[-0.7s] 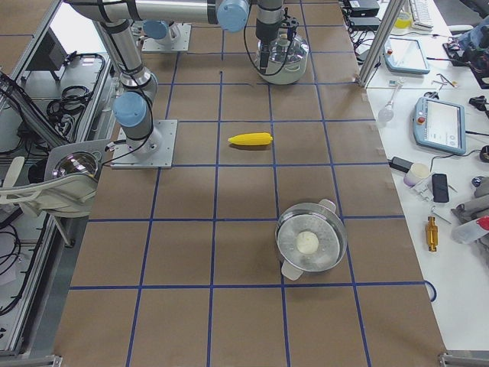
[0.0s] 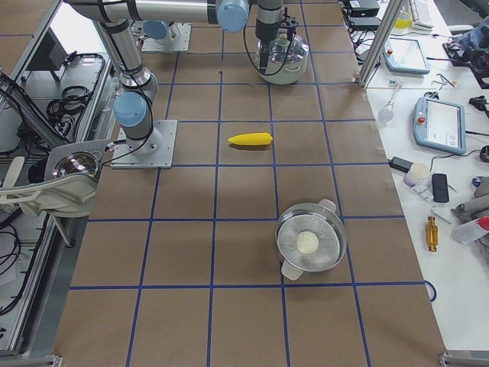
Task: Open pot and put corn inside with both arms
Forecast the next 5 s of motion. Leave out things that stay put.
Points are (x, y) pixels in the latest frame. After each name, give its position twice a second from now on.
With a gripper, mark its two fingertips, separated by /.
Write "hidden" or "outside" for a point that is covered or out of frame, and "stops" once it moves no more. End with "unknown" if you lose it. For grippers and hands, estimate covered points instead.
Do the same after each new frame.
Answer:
left gripper: (263, 74)/(263, 68) (262, 74)/(262, 68) (262, 74)/(262, 68) (262, 75)/(262, 68) (262, 75)/(262, 69) (264, 79)/(264, 73) (265, 89)/(266, 83) (263, 111)/(265, 104) (259, 126)/(262, 119) (256, 139)/(258, 130) (253, 142)/(255, 134)
right gripper: outside outside outside outside outside outside outside (290, 28)/(290, 23) (289, 36)/(289, 30) (288, 45)/(287, 39) (287, 43)/(287, 39)

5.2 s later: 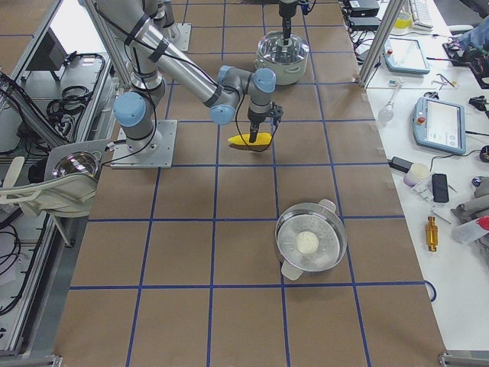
yellow corn cob: (251, 139) (252, 137) (260, 121) (267, 106) (275, 88) (287, 51) (286, 47) (285, 47) (284, 51) (283, 56) (283, 58)
glass pot lid: (283, 47) (283, 42) (278, 35) (273, 28) (269, 22) (264, 21) (264, 24) stops
left gripper: (252, 143)/(254, 135) (256, 143)/(257, 134) (264, 127)/(265, 119) (273, 111)/(274, 104) (281, 94)/(282, 87) (292, 56)/(293, 50) (292, 51)/(292, 45) (291, 49)/(291, 43) (292, 48)/(292, 42) (292, 48)/(292, 42) (286, 53)/(286, 47)
right gripper: (287, 43)/(287, 39) (286, 38)/(286, 34) (281, 31)/(281, 27) (276, 24)/(276, 20) (271, 17)/(271, 14) (266, 16)/(266, 12) (265, 19)/(265, 15) (265, 21)/(265, 18) outside outside outside

